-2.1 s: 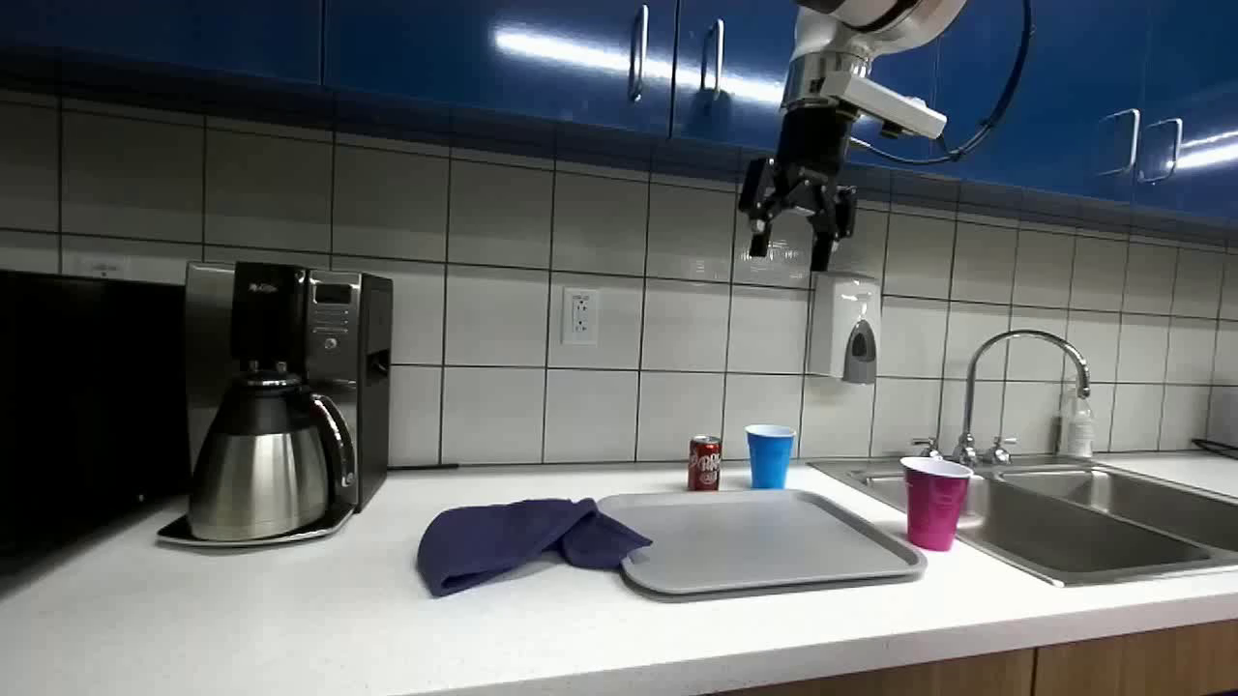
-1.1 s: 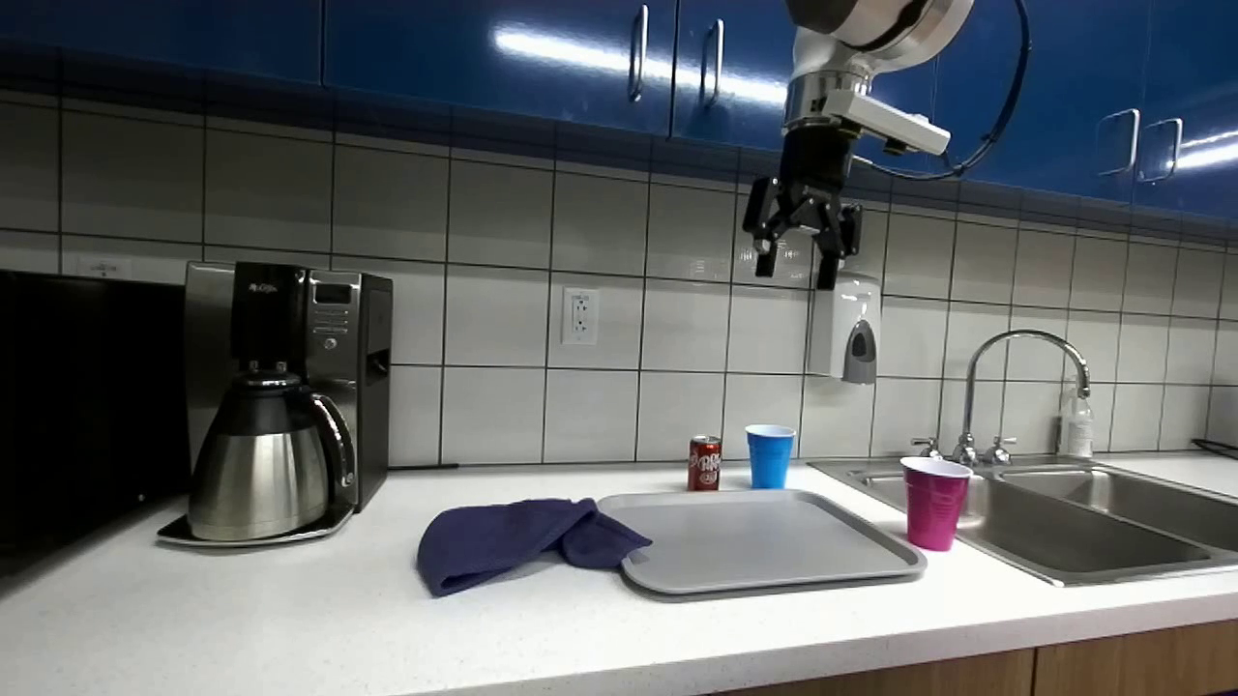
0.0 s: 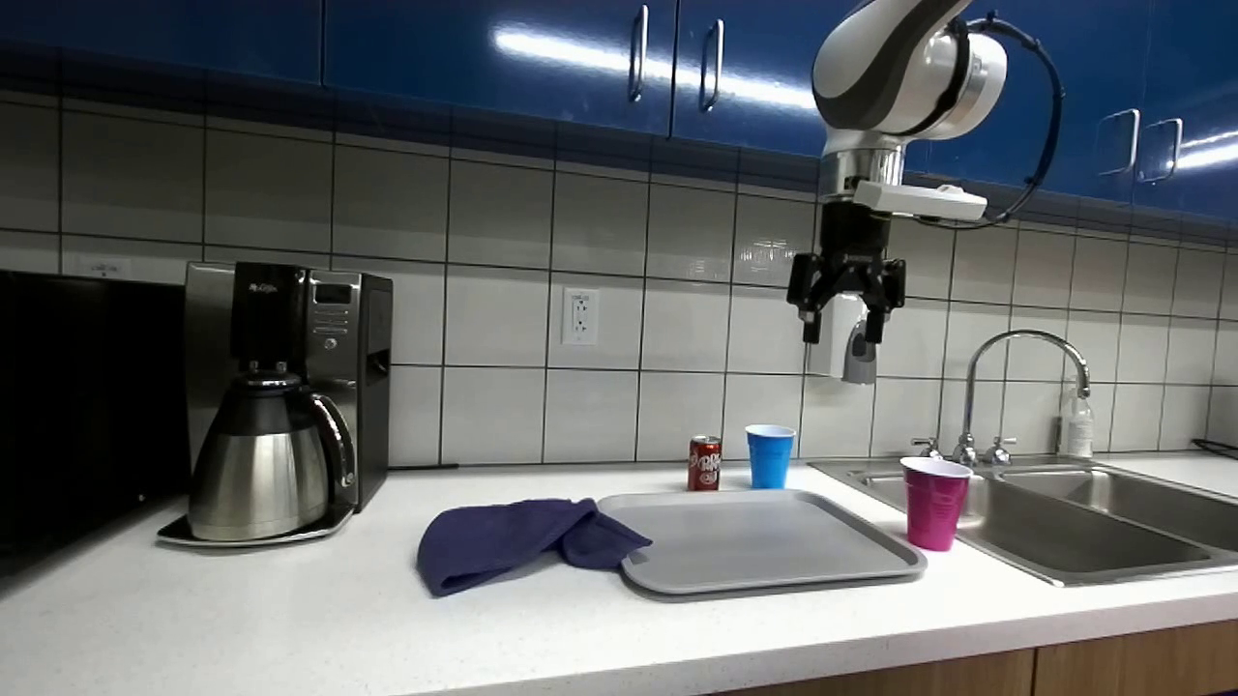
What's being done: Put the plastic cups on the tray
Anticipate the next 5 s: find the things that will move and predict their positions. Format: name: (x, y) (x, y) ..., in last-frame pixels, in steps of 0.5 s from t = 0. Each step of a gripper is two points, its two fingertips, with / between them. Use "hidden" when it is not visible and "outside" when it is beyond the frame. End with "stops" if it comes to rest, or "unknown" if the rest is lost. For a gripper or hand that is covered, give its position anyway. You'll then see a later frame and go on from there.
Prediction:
gripper: (869, 342)/(815, 343) (889, 358)/(832, 359) (902, 376)/(846, 378) (908, 391)/(853, 393) (917, 406)/(863, 409) (920, 422)/(865, 426) (930, 438)/(874, 443) (938, 452)/(882, 458) (938, 469)/(882, 475) (935, 480)/(879, 487) (923, 489)/(893, 493)

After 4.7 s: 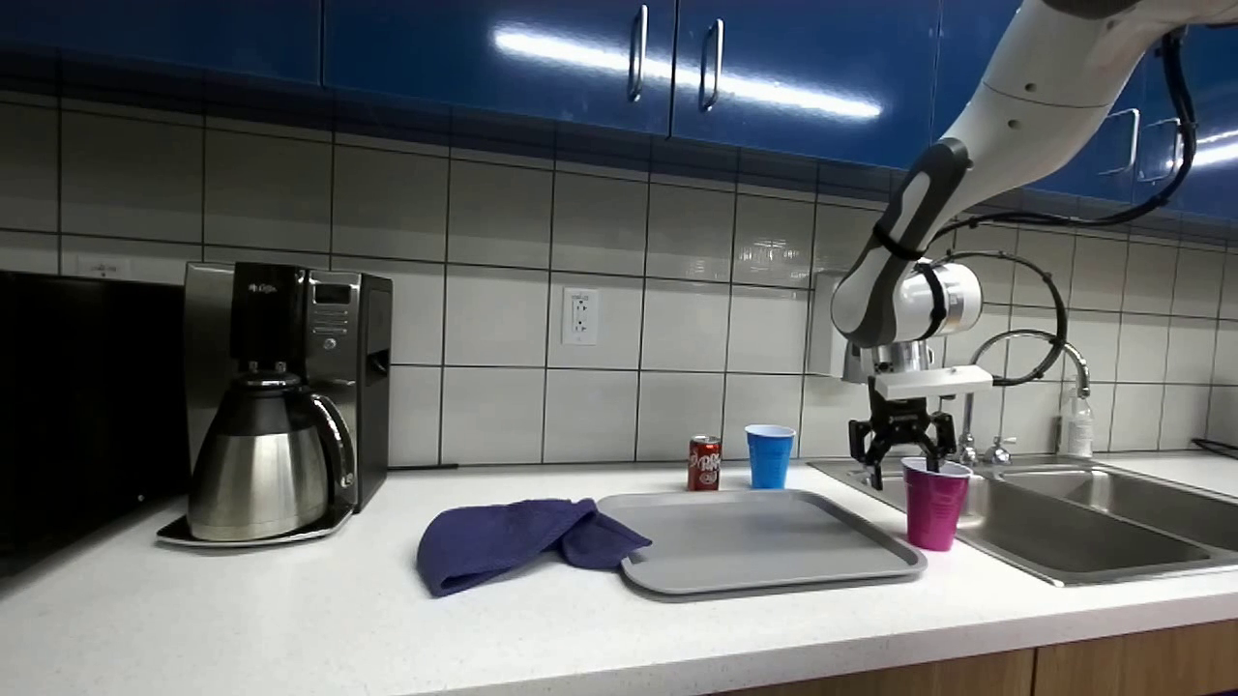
magenta plastic cup: (936, 503) (941, 503) (942, 496) (927, 476) (902, 462) (890, 472) (887, 483) (885, 493) (886, 497) (888, 506) (888, 511)
gripper: (932, 482)/(881, 489) (921, 491)/(901, 493) (922, 487)/(920, 487) (905, 462)/(903, 462) (879, 450)/(878, 450) (867, 459)/(865, 460) (860, 470)/(858, 470) (859, 482)/(857, 482) (859, 484)/(857, 484) (861, 495)/(860, 495) (872, 500)/(853, 504)

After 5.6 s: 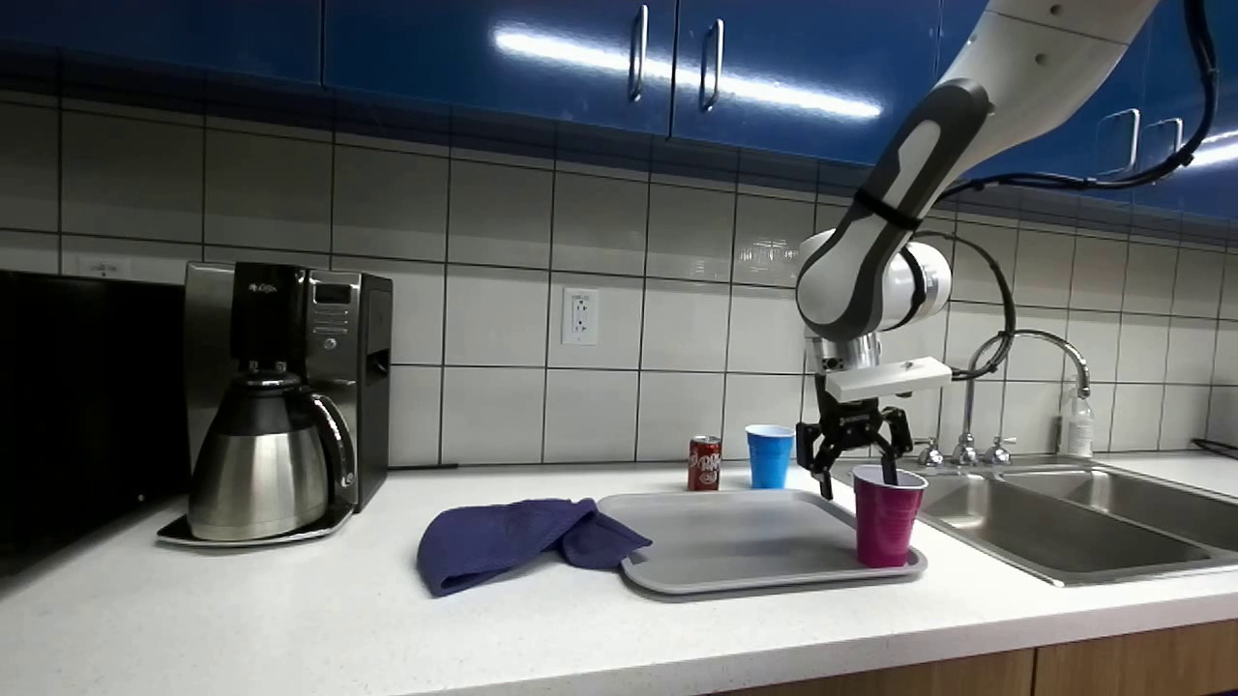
gripper: (887, 485)/(832, 498) (876, 464)/(820, 475) (858, 433)/(804, 442) (835, 420)/(782, 426) (813, 419)/(762, 425) (796, 417)/(748, 422) (791, 418)/(744, 423) (783, 422)/(737, 425) (776, 428)/(731, 431) (773, 431)/(728, 433) (777, 438)/(733, 441)

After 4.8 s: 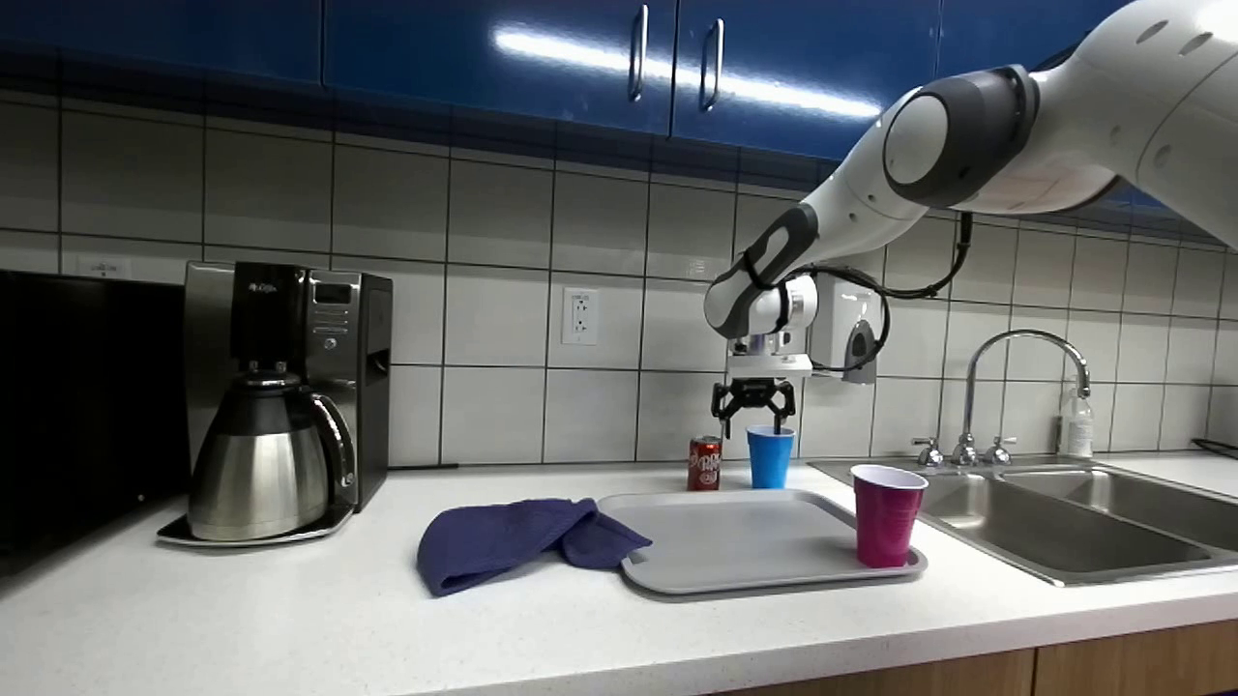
blue plastic cup: (770, 456) (770, 456) (771, 456) (776, 456) (776, 450) (774, 435) (778, 427) (788, 432) (803, 442) (820, 455) (819, 463)
gripper: (776, 436)/(731, 438) (778, 439)/(733, 442) (766, 445)/(745, 447) (757, 446)/(757, 446) (758, 439)/(757, 440) (756, 420)/(755, 420) (759, 411)/(758, 411) (770, 417)/(769, 417) (784, 429)/(783, 429) (799, 439)/(798, 439) (799, 451)/(798, 451)

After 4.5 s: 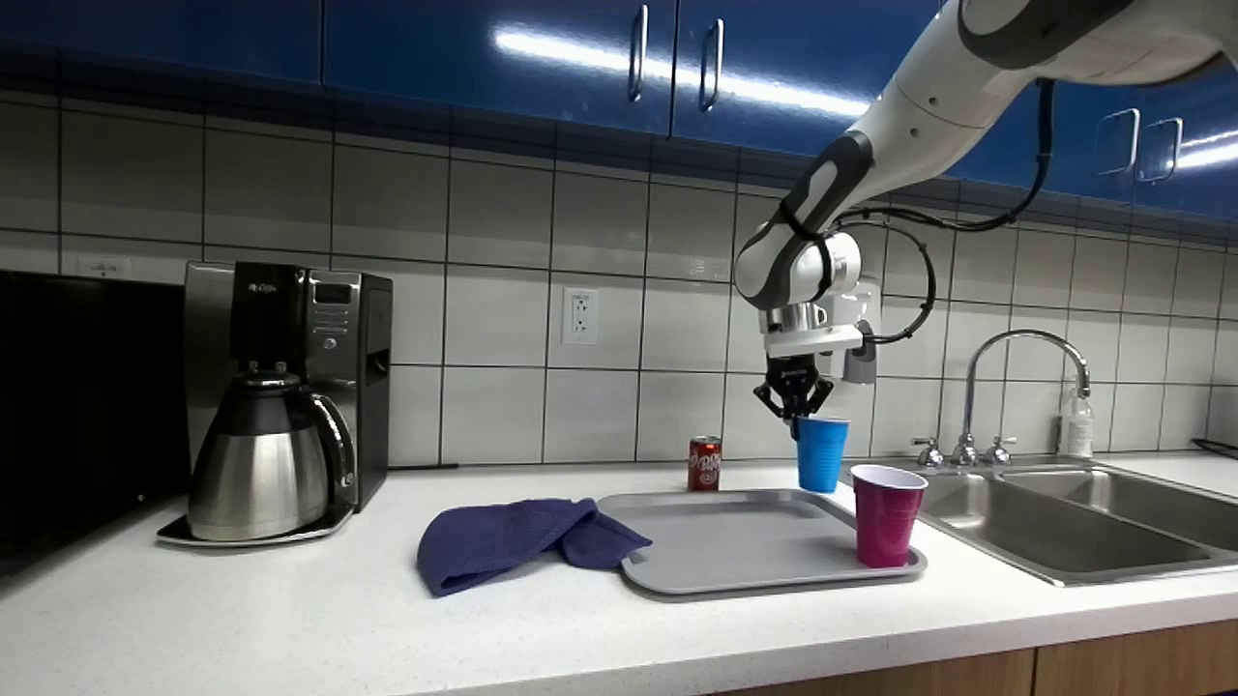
gripper: (799, 438)/(797, 439) (799, 450)/(798, 450) (793, 456)/(792, 457) (791, 460)/(790, 460) (791, 461)/(790, 462) (797, 462)/(787, 464) (811, 454)/(774, 463) (813, 436)/(765, 447) (811, 413)/(762, 421) (825, 398)/(774, 404) (847, 389)/(792, 394)

